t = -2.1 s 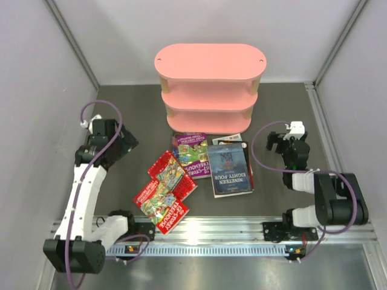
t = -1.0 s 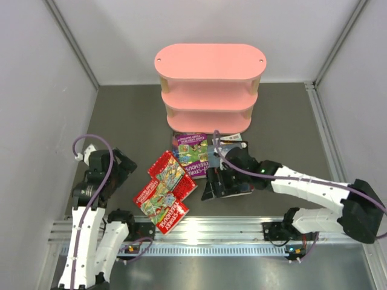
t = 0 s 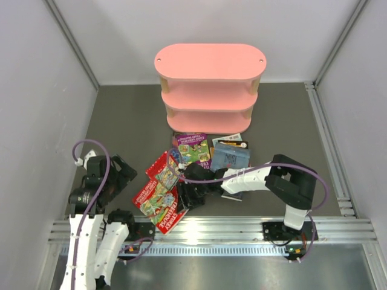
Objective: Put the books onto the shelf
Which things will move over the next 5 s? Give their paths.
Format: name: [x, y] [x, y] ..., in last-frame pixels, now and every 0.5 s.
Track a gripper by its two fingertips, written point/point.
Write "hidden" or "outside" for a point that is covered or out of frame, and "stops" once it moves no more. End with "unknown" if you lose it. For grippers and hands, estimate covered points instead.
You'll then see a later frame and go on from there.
red illustrated book with red text band: [170, 176] [173, 178] [185, 133] [197, 87] [212, 71] [227, 64] [243, 56] [247, 54] stops
robot's left gripper: [119, 188]/[134, 172] [118, 189]/[134, 173] [118, 189]/[135, 173] [119, 188]/[135, 172] [119, 187]/[135, 171] [115, 186]/[131, 170] [114, 187]/[130, 170] [114, 186]/[129, 169] [112, 186]/[128, 169] [111, 186]/[127, 169] [127, 186]/[142, 170]
robot's right gripper: [177, 212]/[186, 210] [183, 212]/[191, 210] [194, 207]/[204, 204] [188, 151]/[198, 147] [219, 70]/[226, 75] [242, 59]/[241, 70] [241, 64]/[238, 74] [240, 67]/[237, 78] [242, 61]/[235, 82] [242, 77]/[240, 95] [234, 171]/[250, 181]

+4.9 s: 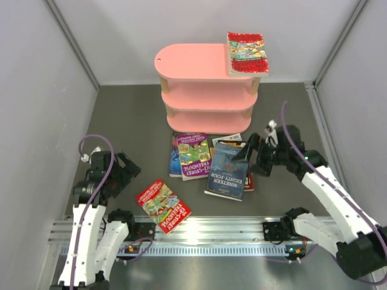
blue Nineteen Eighty-Four book: [228, 172] [228, 172] [224, 172] [219, 143] [217, 69] [238, 20] [246, 27] [242, 44] [242, 49] [248, 52] [249, 54]
robot's left gripper: [124, 186]/[139, 170] [131, 184]/[146, 169] [130, 186]/[145, 170] [128, 189]/[144, 174] [128, 186]/[144, 170] [129, 167]/[144, 152] [131, 158]/[146, 143] [133, 160]/[147, 146] stops
robot's right gripper: [232, 160]/[246, 170] [235, 190]/[250, 201] [227, 193]/[229, 195] [225, 178]/[227, 178] [229, 103]/[230, 102] [244, 38]/[244, 40] [255, 44]/[254, 46] [252, 53]/[252, 55] [261, 48]/[259, 56] [270, 46]/[265, 63] [266, 55]/[269, 71]

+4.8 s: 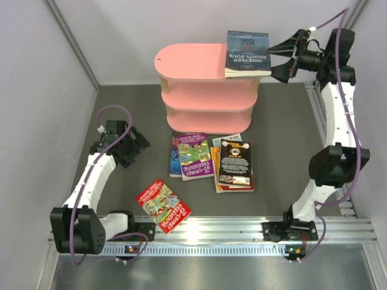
black paperback book: [235, 164] [235, 164] [235, 164] [234, 163] [233, 162] [228, 161] [234, 176] [239, 189] [234, 193] [232, 194] [232, 191]
dark red and cream book: [235, 169] [235, 169] [235, 169] [235, 169] [235, 169] [229, 167] [230, 177] [231, 180] [231, 181] [231, 180] [228, 179]
robot's left gripper: [134, 160]/[149, 146] [132, 159]/[147, 145] [129, 160]/[145, 146] [129, 167]/[145, 153] [125, 172]/[141, 158] [125, 172]/[141, 158] [127, 173]/[143, 159] [126, 170]/[142, 155] [125, 175]/[141, 160] stops
robot's right gripper: [265, 52]/[263, 70] [267, 66]/[273, 82] [267, 110]/[283, 122] [249, 157]/[262, 170] [242, 148]/[249, 155] [240, 147]/[241, 148] [239, 153]/[256, 161] [240, 170]/[257, 178] [243, 189]/[250, 192] [236, 185]/[249, 191] [239, 192]/[240, 193]

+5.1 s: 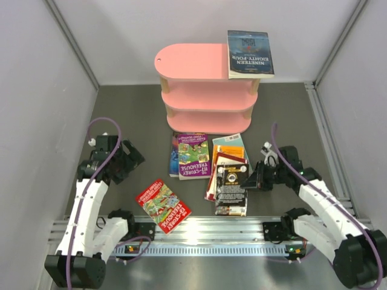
black paperback book: [232, 190] [227, 150] [221, 140] [216, 136] [210, 123] [212, 119] [225, 87] [242, 45] [254, 21] [258, 30] [255, 43]
robot's left gripper: [128, 174]/[144, 160] [183, 137]/[195, 130] [215, 138]/[224, 135] [215, 135]/[216, 134] [207, 122]/[209, 120] [208, 116]/[210, 114] [208, 113]/[209, 111] [179, 113]/[191, 103] [160, 132]/[172, 122] [146, 138]/[158, 127] [144, 140]/[155, 128]
robot's right gripper: [242, 187]/[243, 187] [239, 144]/[240, 144] [235, 137]/[235, 138] [232, 131]/[235, 141] [228, 141]/[232, 150] [226, 138]/[229, 148] [215, 139]/[216, 140] [229, 82]/[230, 83] [252, 43]/[252, 46] [259, 46]/[258, 49] [258, 55]/[257, 58]

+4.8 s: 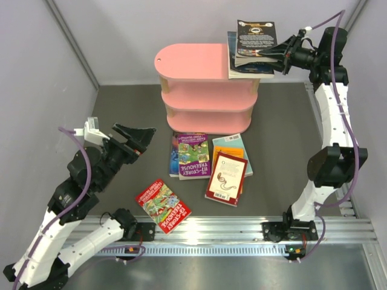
black paperback book: [256, 42] [255, 44] [254, 51] [255, 49] [255, 46] [251, 40] [242, 52] stops
robot's left gripper: [144, 140]/[155, 128] [146, 139]/[158, 128] [151, 138]/[164, 126] [155, 137]/[169, 125] [154, 137]/[167, 125] [154, 137]/[167, 126] [153, 139]/[165, 127] [153, 140]/[165, 128] [160, 139]/[174, 128] [160, 134]/[174, 123] [157, 135]/[171, 124]
robot's right gripper: [258, 55]/[257, 58] [257, 56]/[257, 59] [260, 44]/[256, 68] [263, 43]/[255, 69] [269, 30]/[257, 54] [269, 19]/[255, 43] [267, 17]/[252, 38] [266, 18]/[253, 45] [246, 89]/[246, 89] [244, 86]/[244, 86] [250, 81]/[250, 81]

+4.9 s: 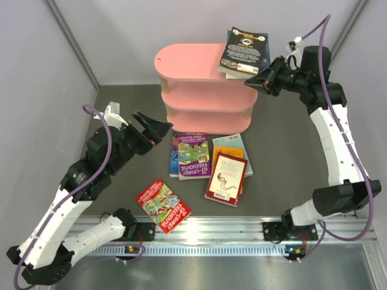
dark red and cream book: [226, 179] [226, 179] [226, 179] [226, 179] [226, 179] [228, 179] [234, 171] [233, 124] [235, 62] [240, 20] [252, 23]
robot's left gripper: [157, 135]/[171, 124] [158, 136]/[171, 124] [171, 145]/[187, 136] [194, 180]/[212, 175] [204, 184]/[221, 179] [212, 190]/[227, 183] [222, 189]/[236, 181] [222, 178]/[236, 169] [199, 185]/[212, 177] [191, 181]/[204, 172] [185, 175]/[198, 166]
robot's right gripper: [246, 82]/[246, 82] [258, 79]/[258, 79] [242, 126]/[253, 134] [238, 185]/[253, 196] [228, 192]/[239, 201] [231, 192]/[235, 196] [232, 191]/[239, 196] [242, 161]/[244, 161] [234, 98]/[235, 97] [238, 30]/[237, 32] [257, 39]/[256, 41]

